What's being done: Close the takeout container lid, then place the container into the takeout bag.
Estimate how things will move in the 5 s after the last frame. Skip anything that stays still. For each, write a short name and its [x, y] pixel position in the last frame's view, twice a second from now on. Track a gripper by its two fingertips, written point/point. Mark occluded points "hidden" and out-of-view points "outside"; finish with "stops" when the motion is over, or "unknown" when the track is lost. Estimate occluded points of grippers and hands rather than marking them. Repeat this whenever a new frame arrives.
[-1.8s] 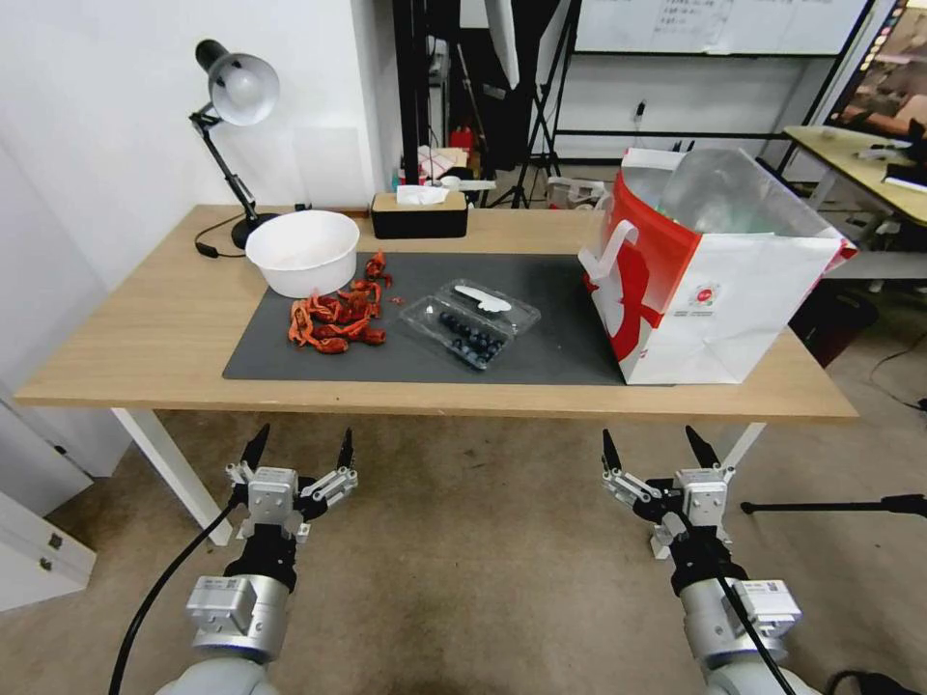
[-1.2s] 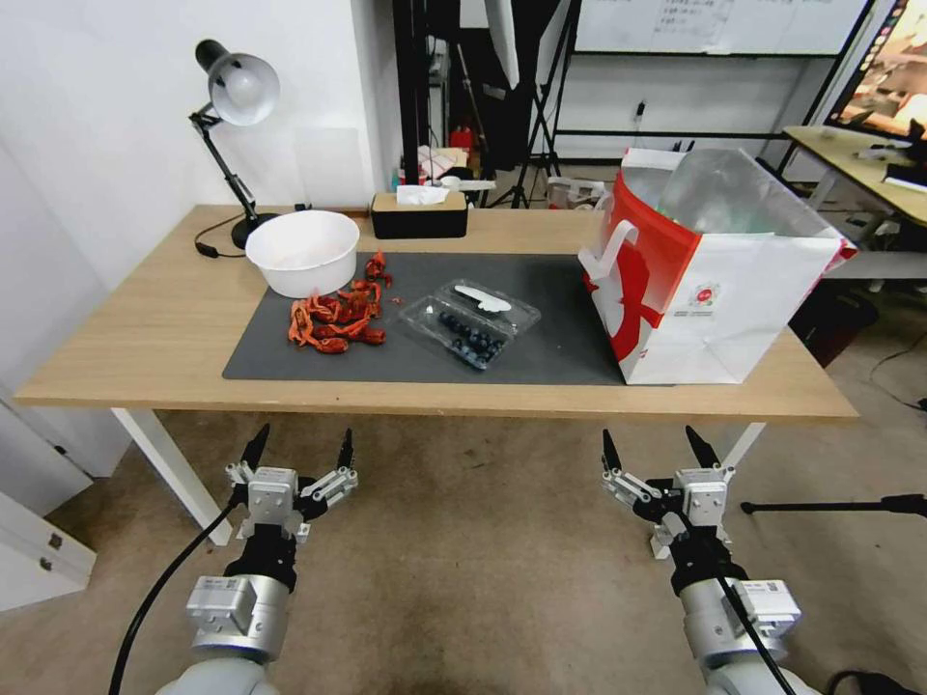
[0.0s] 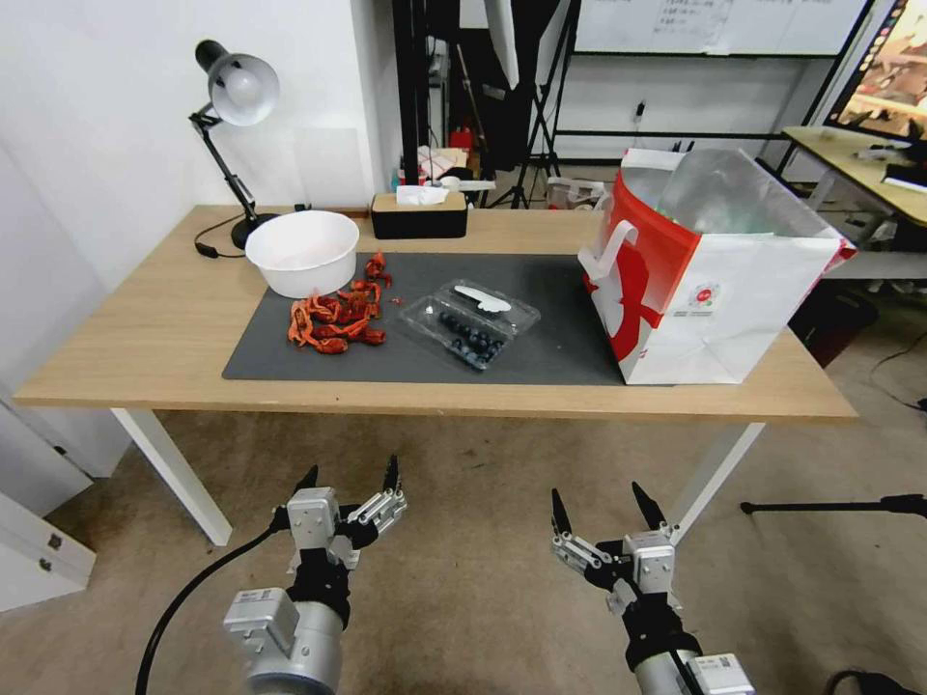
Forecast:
robot's left gripper: [319, 467]/[394, 456] [312, 458]/[387, 448] [319, 439]/[393, 434] [349, 403]/[415, 403] [355, 400]/[419, 400] [351, 413]/[415, 412] [347, 416]/[411, 414] [344, 417]/[409, 415] [340, 419]/[405, 416] stops
robot's right gripper: [632, 484]/[556, 491] [641, 478]/[564, 485] [656, 451]/[579, 459] [654, 429]/[581, 434] [625, 398]/[562, 401] [590, 352]/[529, 357] [569, 339]/[511, 355] [557, 345]/[500, 362] [538, 347]/[483, 364] [515, 342]/[460, 360] [489, 335]/[434, 353]

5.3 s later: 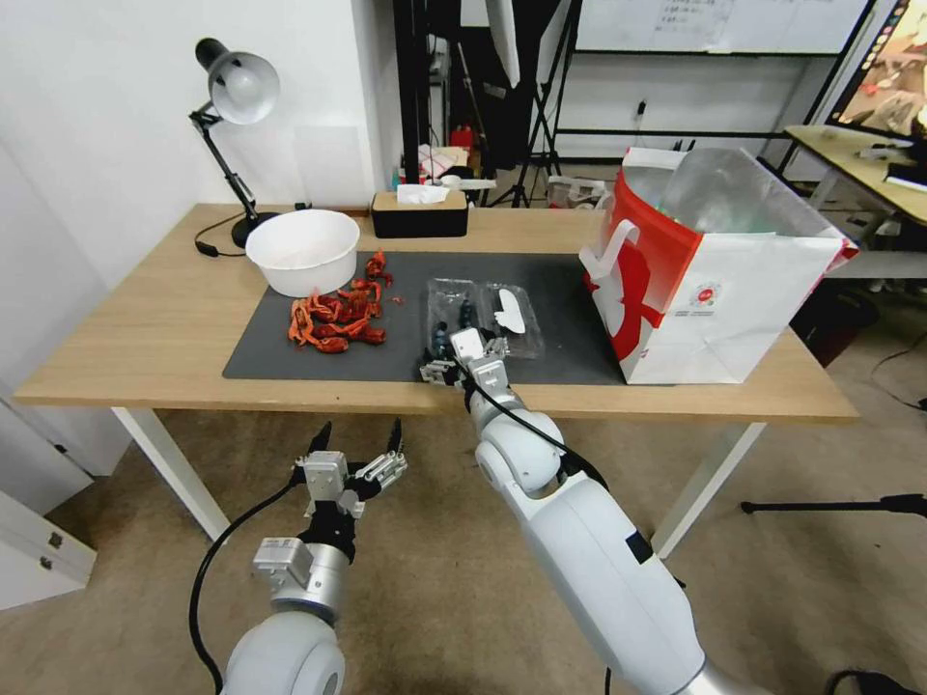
robot's left gripper: [333, 424]/[399, 420] [330, 424]/[397, 420] [334, 427]/[401, 424] [335, 438]/[403, 436] [330, 438]/[398, 436] [332, 441]/[400, 440] [335, 441]/[403, 443] [335, 437]/[403, 440] [338, 431]/[406, 434] stops
robot's right gripper: [480, 330]/[426, 350] [482, 321]/[424, 336] [586, 353]/[520, 355] [625, 445]/[550, 444] [610, 474]/[536, 472] [603, 467]/[530, 466] [598, 459]/[527, 464] [599, 455]/[528, 463] [600, 454]/[529, 462] [601, 443]/[531, 450] [585, 388]/[536, 373]

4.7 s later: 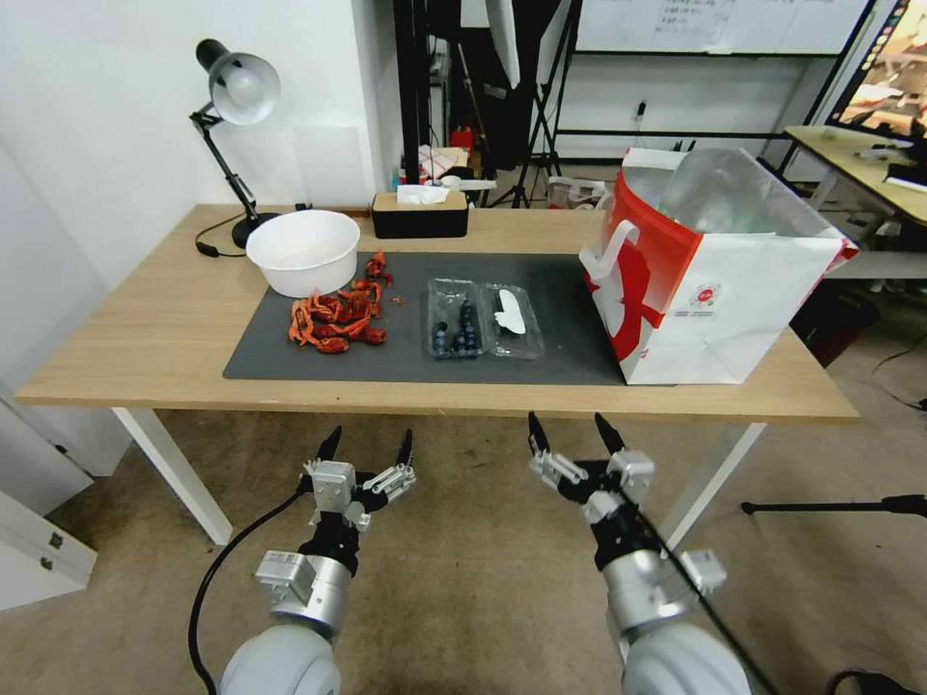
robot's right gripper: [596, 420]/[531, 421] [562, 377]/[527, 345] [521, 362]/[500, 316] [511, 363]/[493, 316] [510, 364]/[492, 317] [509, 362]/[492, 314] [506, 358]/[489, 310] [509, 347]/[492, 300] [523, 329]/[500, 284] [530, 315]/[499, 276] [532, 306]/[496, 276]

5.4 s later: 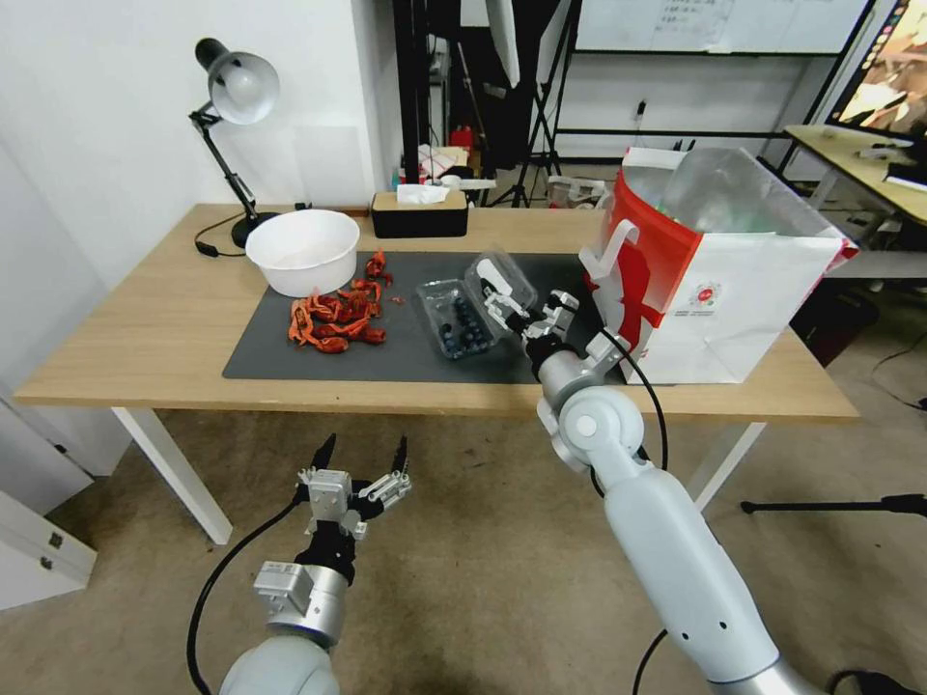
clear plastic clamshell container: [477, 307] [474, 305] [462, 306] [452, 307] [447, 307] [443, 307] stops
robot's right gripper: [520, 304]/[482, 281] [511, 297]/[472, 280] [494, 297]/[456, 287] [482, 291]/[443, 282] [467, 292]/[428, 287] [451, 303]/[411, 301] [443, 309]/[403, 308] [435, 311]/[394, 310] [438, 304]/[395, 303] [429, 303]/[403, 302] [427, 308]/[426, 308]

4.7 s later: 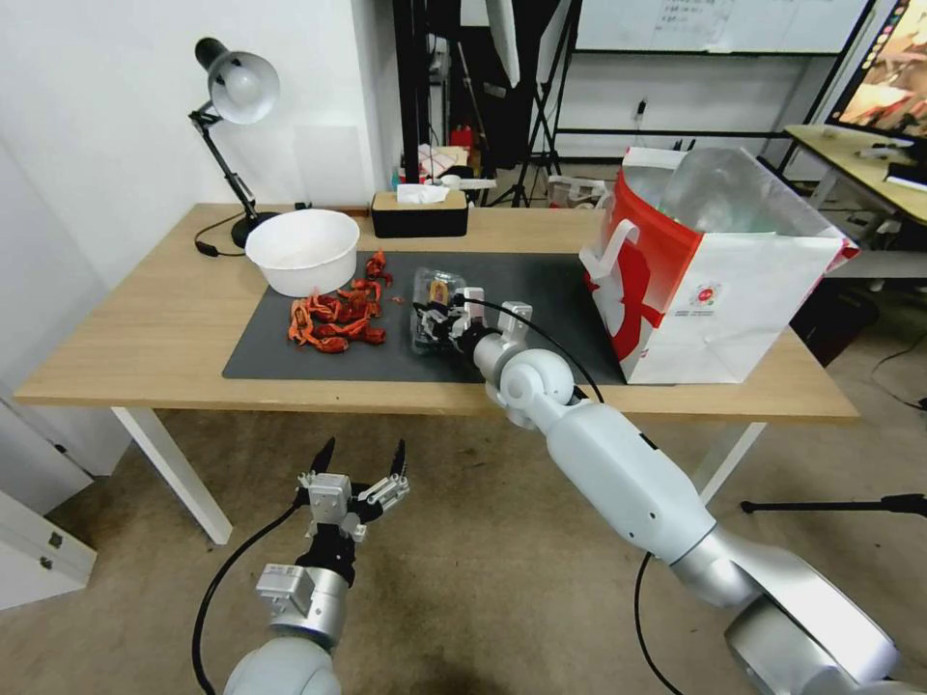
robot's left gripper: [336, 440]/[403, 441] [337, 418]/[402, 416] [337, 372]/[390, 356] [373, 322]/[406, 290] [405, 280]/[433, 246] [411, 289]/[443, 258] [405, 298]/[442, 272] [400, 303]/[439, 281] [403, 310]/[442, 289] [414, 312]/[445, 295] [427, 309]/[437, 303]
robot's right gripper: [428, 305]/[414, 304] [430, 312]/[430, 312] [431, 316]/[430, 316] [432, 318]/[432, 318] stops

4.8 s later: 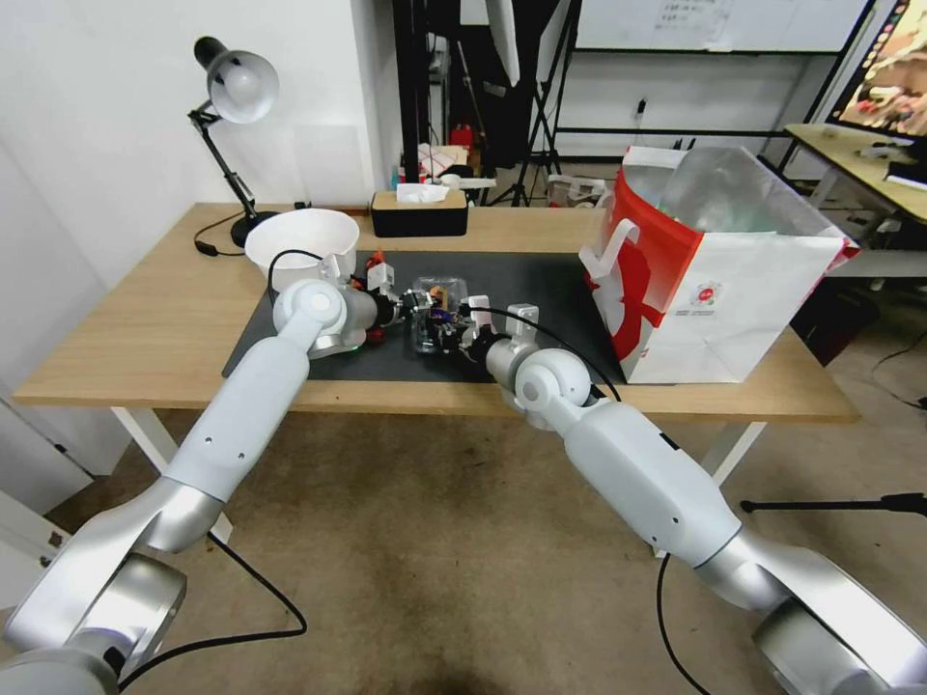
clear plastic clamshell container: [439, 314] [440, 315] [441, 316] [444, 318] [448, 321] [455, 302] [504, 210] [610, 105] [727, 94] hidden hidden
robot's left gripper: [423, 311]/[441, 301] [431, 306]/[431, 306] [430, 306]/[430, 306] [430, 308]/[430, 308] [436, 307]/[436, 307] [442, 295]/[442, 295] [491, 184]/[491, 184] [608, 63]/[608, 63] [744, 43]/[745, 43] [747, 114]/[747, 114] [746, 119]/[786, 125]
robot's right gripper: [430, 324]/[430, 324] [430, 324]/[430, 324] [453, 305]/[453, 305] [530, 320]/[513, 323] [599, 381]/[544, 383] [600, 414]/[537, 414] [595, 418]/[531, 419] [586, 422]/[523, 425] [580, 426]/[518, 429] [579, 428]/[518, 431] [576, 433]/[515, 437]

